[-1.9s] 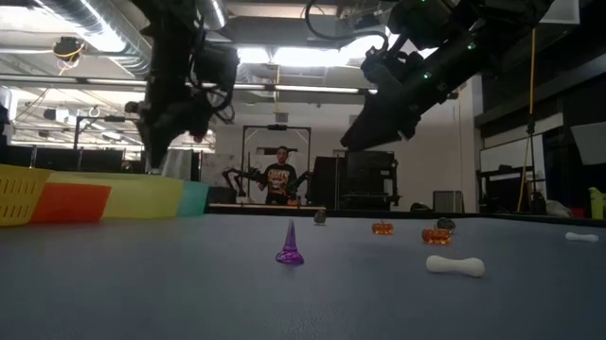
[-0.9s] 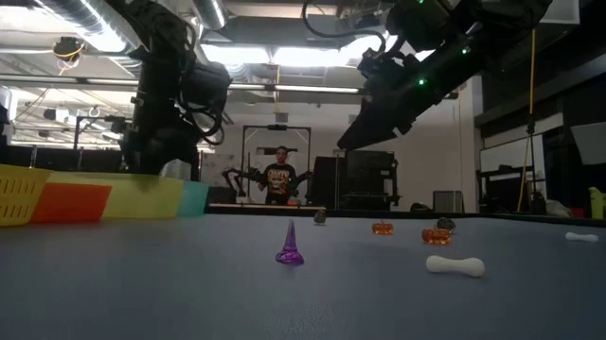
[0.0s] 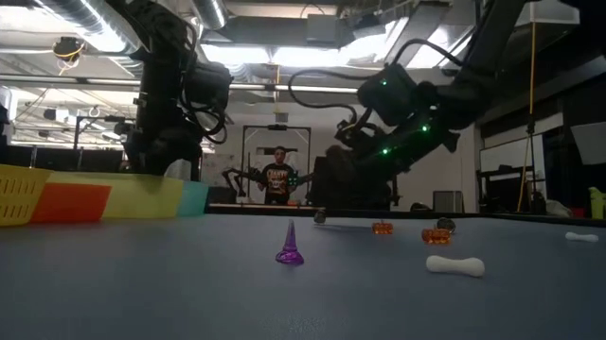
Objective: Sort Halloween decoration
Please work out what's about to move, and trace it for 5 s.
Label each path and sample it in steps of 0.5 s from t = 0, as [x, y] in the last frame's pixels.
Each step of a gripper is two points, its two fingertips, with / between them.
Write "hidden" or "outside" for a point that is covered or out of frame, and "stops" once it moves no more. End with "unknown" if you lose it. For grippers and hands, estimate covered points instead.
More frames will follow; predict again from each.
small gray translucent skull: [320, 217] [320, 217] [320, 217] [320, 217] [320, 217] [320, 217] [319, 187] [318, 158] [316, 123] [314, 88] [313, 73]
robot's left gripper: [143, 187]/[152, 192] [143, 187]/[152, 192] [144, 187]/[153, 192] [144, 187]/[153, 192] [144, 187]/[153, 192] [144, 187]/[153, 192] [177, 164]/[185, 167] [272, 123]/[276, 122] [289, 102]/[292, 98] [305, 88]/[309, 82] [311, 81]/[313, 77]
robot's right gripper: [314, 205]/[325, 207] [312, 203]/[324, 206] [312, 204]/[324, 207] [311, 220]/[323, 222] [311, 223]/[323, 225] [316, 225]/[320, 226] [312, 217]/[316, 218] [309, 152]/[309, 159] [312, 104]/[310, 115] [301, 84]/[299, 95] [302, 62]/[299, 74]

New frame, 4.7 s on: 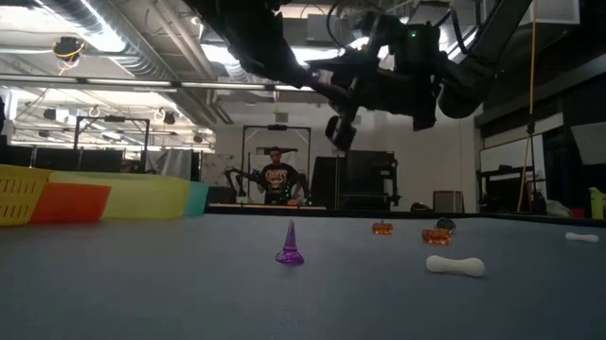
small gray translucent skull: [313, 74] [312, 73] [312, 72] [311, 72] [312, 68] [314, 68] [314, 69] [314, 69] [292, 70] [240, 72] [177, 144]
robot's left gripper: [306, 86]/[309, 81] [312, 80]/[313, 77] [315, 74]/[317, 72] [314, 75]/[316, 73] [321, 66]/[322, 66] [320, 68]/[320, 68] [319, 68]/[320, 68] [319, 69]/[320, 69] [314, 58]/[315, 56] [244, 72]/[246, 72] [179, 144]/[181, 146]
robot's right gripper: [302, 65]/[299, 77] [301, 62]/[298, 74] [298, 72]/[296, 83] [299, 66]/[296, 78] [300, 58]/[297, 69] [300, 58]/[297, 69] [300, 57]/[297, 71] [303, 42]/[295, 71] [324, 45]/[312, 74] [326, 102]/[318, 130] [326, 141]/[322, 165]

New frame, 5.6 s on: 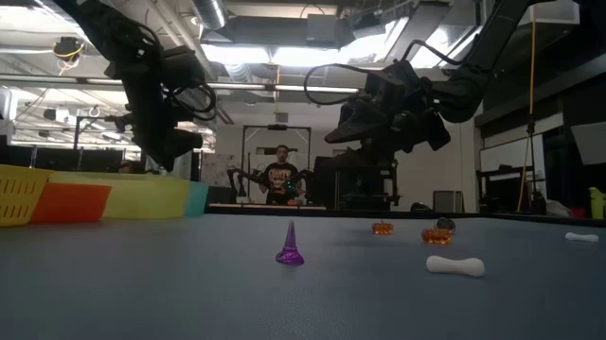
robot's right gripper: [325, 141]/[322, 165] [325, 141]/[322, 165] [325, 141]/[322, 165] [330, 130]/[326, 156] [375, 55]/[364, 89] [489, 118]/[485, 140] [568, 180]/[568, 182] [585, 225]/[584, 221] [589, 242]/[588, 237] stops

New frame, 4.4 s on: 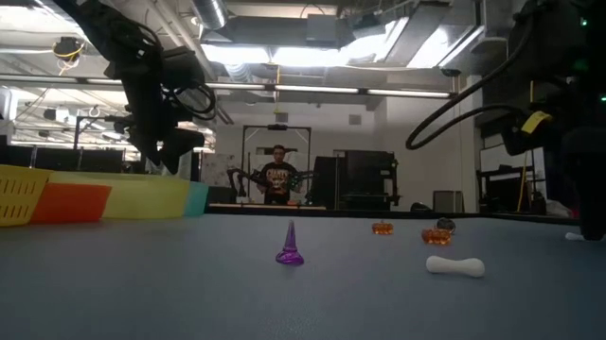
white toy bone: [581, 237] [581, 237] [581, 237] [581, 237] [581, 237] [561, 225] [480, 178] [395, 131] [374, 110] [362, 99] [359, 94]
robot's left gripper: [162, 165]/[176, 171] [162, 165]/[176, 171] [162, 165]/[176, 171] [162, 165]/[176, 171] [162, 166]/[176, 171] [167, 164]/[181, 170] [242, 143]/[249, 139] [299, 96]/[301, 83] [337, 93]/[345, 78] [356, 85]/[371, 70] [355, 89]/[369, 74]
robot's right gripper: [591, 241]/[589, 239] [586, 240]/[585, 238] [589, 240]/[588, 239] [594, 253]/[593, 251] [594, 253]/[593, 252] [590, 247]/[590, 246] [483, 183]/[482, 183] [392, 133]/[392, 134] [371, 109]/[371, 110] [367, 105]/[368, 106] [361, 94]/[361, 95]

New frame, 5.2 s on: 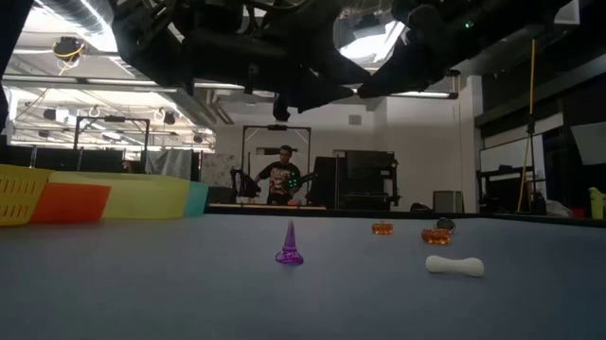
white toy bone: [359, 93] [359, 93] [358, 90] [357, 88] [357, 87] [357, 87] [357, 87] [357, 87] [358, 87] [357, 86] [302, 88]
robot's left gripper: [356, 89]/[368, 74] [356, 88]/[366, 75] [356, 83]/[365, 70] [355, 83]/[365, 70] [357, 81]/[363, 72] [359, 79]/[361, 75] [360, 78]/[360, 77] [360, 78]/[360, 77] [360, 79]/[361, 78] [359, 78]/[359, 77] [334, 84]/[334, 83]
robot's right gripper: [360, 94]/[361, 95] [361, 94]/[361, 95] [359, 92]/[360, 93] [357, 87]/[358, 89] [357, 87]/[357, 88] [357, 87]/[357, 88] [357, 87]/[357, 88] [357, 87]/[357, 88] [356, 86]/[358, 90] [369, 108]/[371, 111] [391, 131]/[388, 133]

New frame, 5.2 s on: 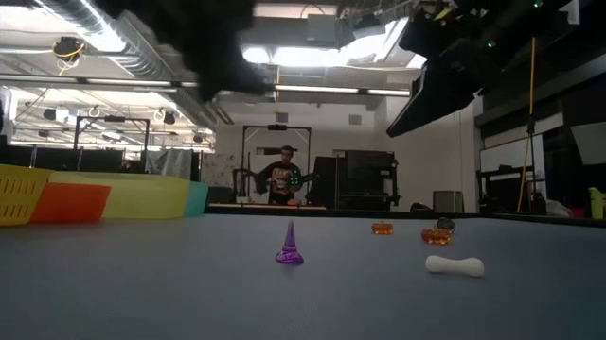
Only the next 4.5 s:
robot's left gripper: [270, 92]/[270, 91] [13, 134]/[13, 134] outside outside [32, 130]/[33, 112] [40, 137]/[9, 99] outside outside outside outside

